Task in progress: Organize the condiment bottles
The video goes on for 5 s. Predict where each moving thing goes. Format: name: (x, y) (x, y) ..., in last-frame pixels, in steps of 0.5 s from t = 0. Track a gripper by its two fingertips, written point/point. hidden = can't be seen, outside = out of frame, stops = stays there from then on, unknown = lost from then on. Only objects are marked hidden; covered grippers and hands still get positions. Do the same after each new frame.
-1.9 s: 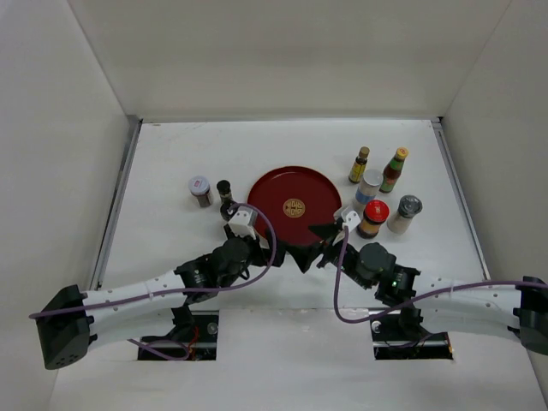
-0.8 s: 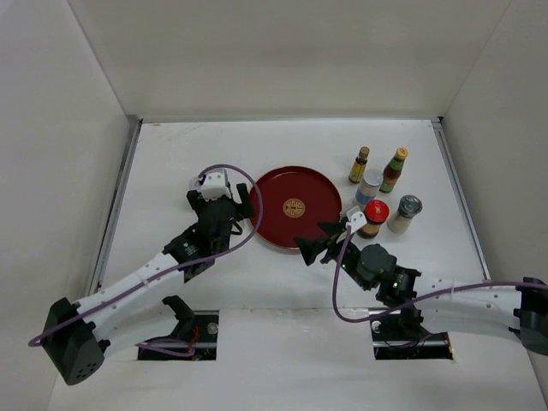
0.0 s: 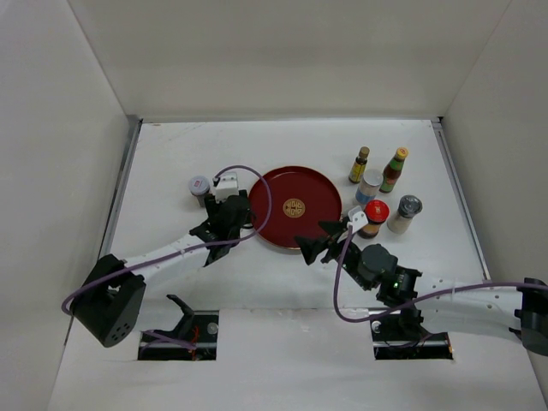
red-lidded sauce jar: (372, 219) (372, 219) (372, 219) (372, 219) (372, 219) (372, 219) (372, 219) (372, 219) (343, 198) (315, 176) (311, 170)
robot's left gripper: (221, 208)/(240, 206) (227, 195)/(246, 193) (278, 169)/(295, 170) (276, 161)/(296, 162) (268, 161)/(300, 162) (252, 202)/(282, 204) (250, 210)/(279, 213) (249, 209)/(278, 211) (242, 206)/(270, 207) (234, 206)/(262, 206) (234, 207)/(262, 206)
robot's right gripper: (295, 236)/(317, 222) (312, 223)/(327, 217) (329, 215)/(339, 212) (325, 215)/(347, 210) (357, 200)/(388, 207) (365, 207)/(395, 216) (359, 210)/(387, 218) (363, 210)/(387, 216) (330, 184)/(354, 186) (301, 169)/(323, 169) (301, 159)/(327, 160)

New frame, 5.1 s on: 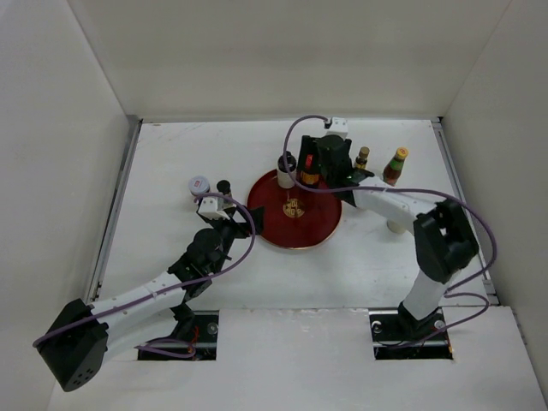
tall shaker with blue label: (367, 189) (367, 189) (367, 189) (347, 189) (313, 190) (296, 190) stops
robot's left gripper: (234, 207)/(262, 206) (236, 208)/(264, 208) (236, 209)/(264, 208) (235, 208)/(263, 207) (220, 207)/(248, 203) (208, 198)/(238, 190) (214, 186)/(238, 180) (220, 182)/(232, 179) (248, 160)/(260, 157) (263, 172)/(274, 171) (242, 174)/(270, 169)
robot's right gripper: (302, 155)/(329, 157) (361, 155)/(390, 164) (362, 177)/(382, 181) (333, 167)/(354, 169) (289, 180)/(309, 177) (290, 174)/(319, 170) (315, 175)/(344, 172) (321, 173)/(349, 172) (327, 175)/(355, 175) stops

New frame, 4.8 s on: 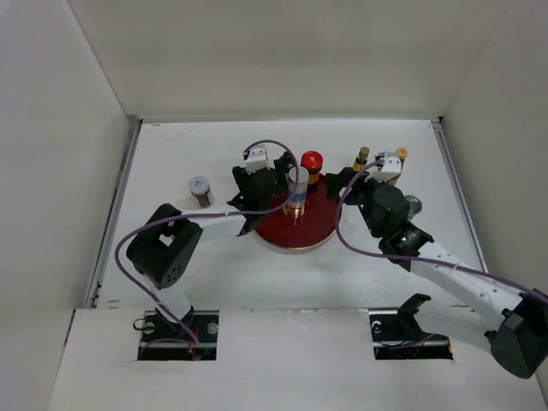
short white-lidded jar: (201, 191) hidden hidden hidden hidden hidden (261, 205) stops
glass shaker with grey lid: (404, 214) (404, 214) (404, 214) (404, 214) (404, 214) (404, 214) (404, 214) (404, 214) (404, 214) (394, 209) (342, 211)
robot's left gripper: (251, 177)/(278, 173) (195, 184)/(223, 171) (184, 193)/(205, 181) (192, 196)/(209, 187) (239, 198)/(258, 195) (249, 199)/(268, 197) (244, 198)/(273, 196) (236, 202)/(264, 200) (239, 204)/(267, 202) (240, 205)/(268, 203) (230, 206)/(258, 202)
robot's right gripper: (328, 173)/(356, 174) (327, 174)/(355, 175) (323, 178)/(351, 178) (322, 178)/(350, 179) (324, 175)/(352, 176) (326, 173)/(354, 174) (361, 172)/(380, 177) (397, 195)/(426, 209) (400, 199)/(427, 214) (400, 194)/(420, 205) (324, 196)/(346, 198)

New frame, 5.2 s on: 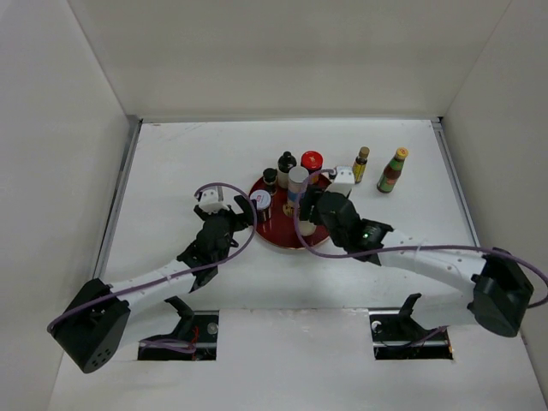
glass shaker with grey lid: (309, 216) (282, 215) stops
red sauce bottle with yellow cap: (392, 170) (392, 170) (392, 170) (392, 170) (396, 176) (372, 186) (317, 211) (306, 211) stops
small brown bottle with yellow label: (359, 165) (359, 165) (359, 165) (359, 165) (359, 165) (359, 165) (359, 165) (359, 165) (359, 165) (359, 165) (345, 169)
robot's right gripper: (302, 200)/(323, 200) (268, 200)/(295, 198) (366, 150)/(395, 163) (384, 151)/(411, 160) (397, 153)/(408, 157) (383, 164)/(395, 167) (314, 191)/(327, 190) (296, 192)/(317, 190) (358, 154)/(385, 163) (354, 144)/(376, 149) (362, 154)/(372, 156)

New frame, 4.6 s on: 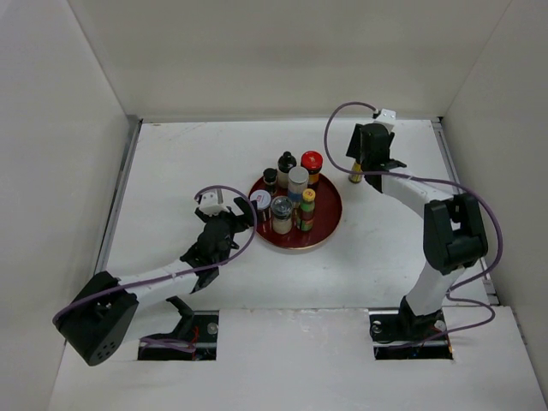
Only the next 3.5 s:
small brown bottle with yellow label: (359, 165) (341, 170) (328, 178) (325, 191) stops
robot's left gripper: (228, 206)/(254, 201) (226, 206)/(253, 200) (217, 205)/(244, 196) (212, 203)/(240, 193) (213, 208)/(242, 199) (217, 211)/(247, 203) (222, 210)/(251, 203) (223, 209)/(252, 202)
robot's right gripper: (355, 145)/(374, 149) (361, 155)/(370, 157) (324, 170)/(333, 170) (315, 177)/(343, 178) (377, 174)/(402, 188) (385, 191)/(389, 194) (376, 185)/(394, 201) (376, 184)/(394, 199)

